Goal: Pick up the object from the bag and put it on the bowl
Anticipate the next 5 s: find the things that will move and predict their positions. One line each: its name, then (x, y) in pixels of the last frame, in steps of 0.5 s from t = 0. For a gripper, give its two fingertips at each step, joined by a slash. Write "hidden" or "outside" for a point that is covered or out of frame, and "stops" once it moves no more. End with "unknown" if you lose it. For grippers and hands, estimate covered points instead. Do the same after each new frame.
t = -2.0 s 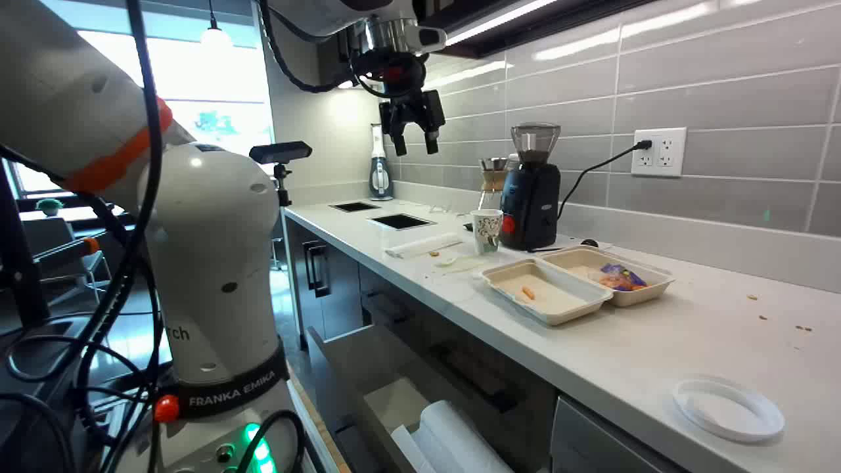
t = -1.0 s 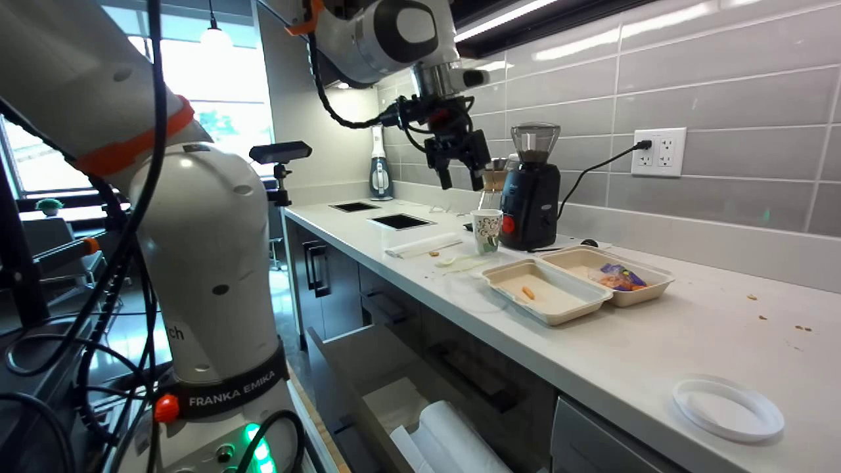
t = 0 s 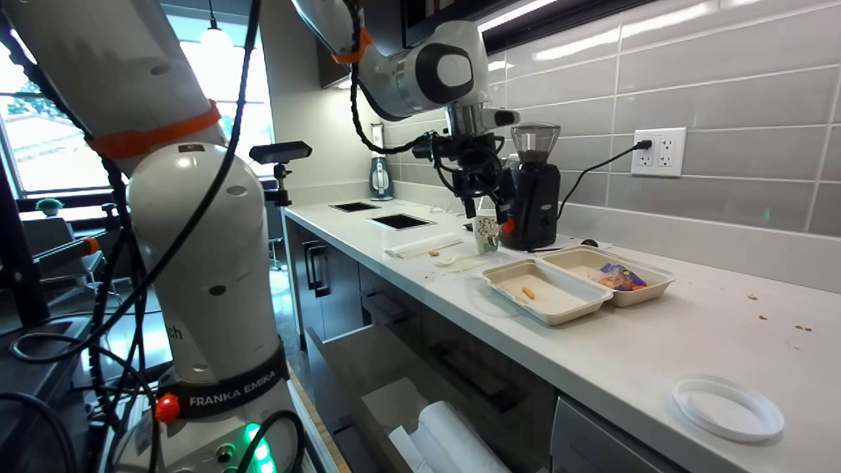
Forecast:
gripper: (503, 223)/(473, 218) (536, 229)/(503, 223) (558, 246)/(537, 242) (569, 255)/(569, 255) (590, 264)/(589, 264) (598, 268)/(598, 268) (597, 274)/(597, 274) (607, 275)/(607, 275) (617, 268)/(617, 268) (614, 277)/(614, 277) (630, 277)/(629, 277)

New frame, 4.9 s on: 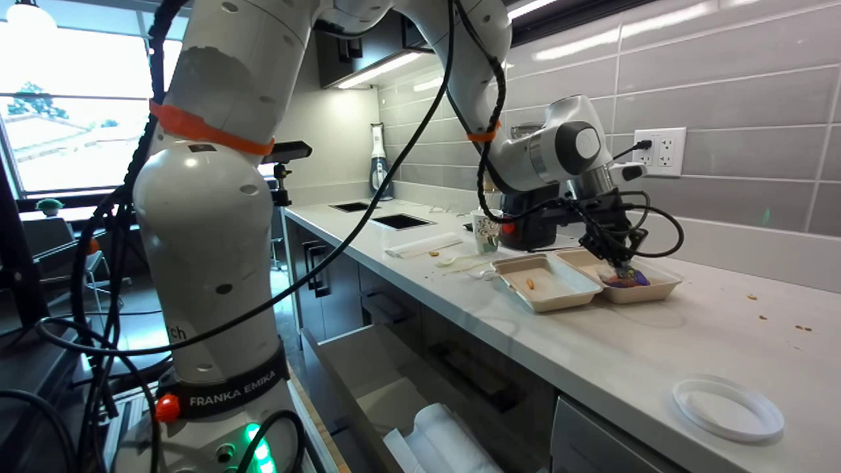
gripper: (625, 276)/(624, 276) (635, 280)/(635, 280) (630, 279)/(629, 279) (630, 280)/(626, 280) (629, 281)/(625, 280) (616, 280)/(611, 280) (627, 277)/(625, 276) (631, 278)/(627, 277) (639, 281)/(633, 281) (648, 284)/(639, 283) (636, 285)/(626, 283)

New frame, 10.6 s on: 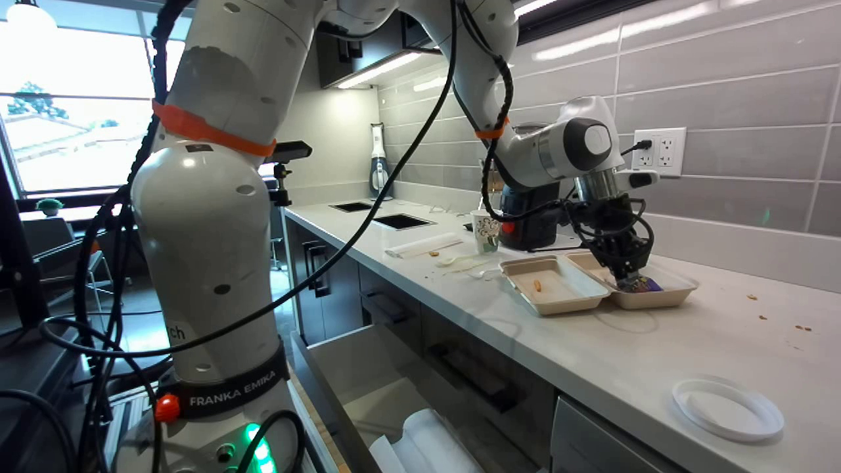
small orange snack piece: (629, 285) (628, 285) (628, 285) (628, 285) (628, 285) (628, 285) (627, 284) (628, 279) (625, 268) (593, 260) (563, 255)
gripper: (633, 289)/(624, 288) (628, 290)/(624, 289) (628, 287)/(627, 287) (627, 285)/(627, 285) (637, 287)/(617, 283) (634, 289)/(620, 287) (629, 289)/(625, 288) (632, 281)/(628, 280) (631, 270)/(627, 269) (600, 259)/(596, 259) (562, 254)/(558, 253)

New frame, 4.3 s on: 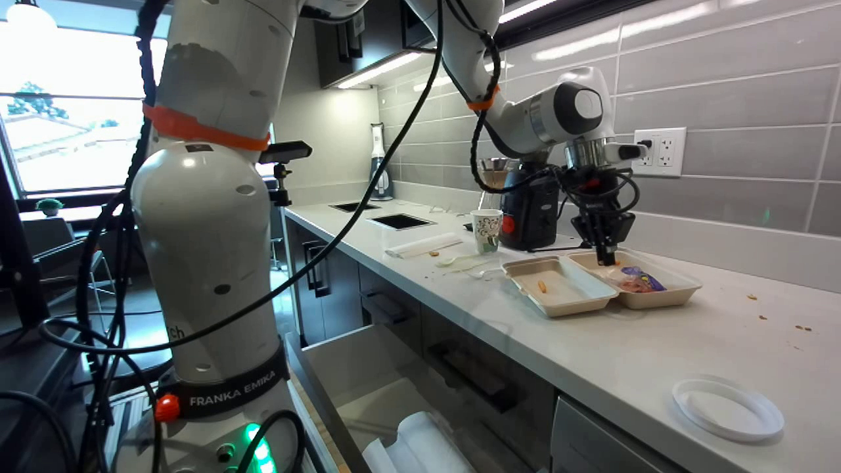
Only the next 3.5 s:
small orange snack piece: (606, 264) (569, 254) (550, 257) (543, 266) (542, 277) (543, 284) (544, 290) (545, 294)
gripper: (610, 265)/(606, 264) (571, 255)/(567, 254) (552, 257)/(548, 256) (545, 267)/(541, 266) (544, 277)/(540, 276) (550, 284)/(544, 283) (568, 284)/(539, 277) (580, 248)/(539, 242)

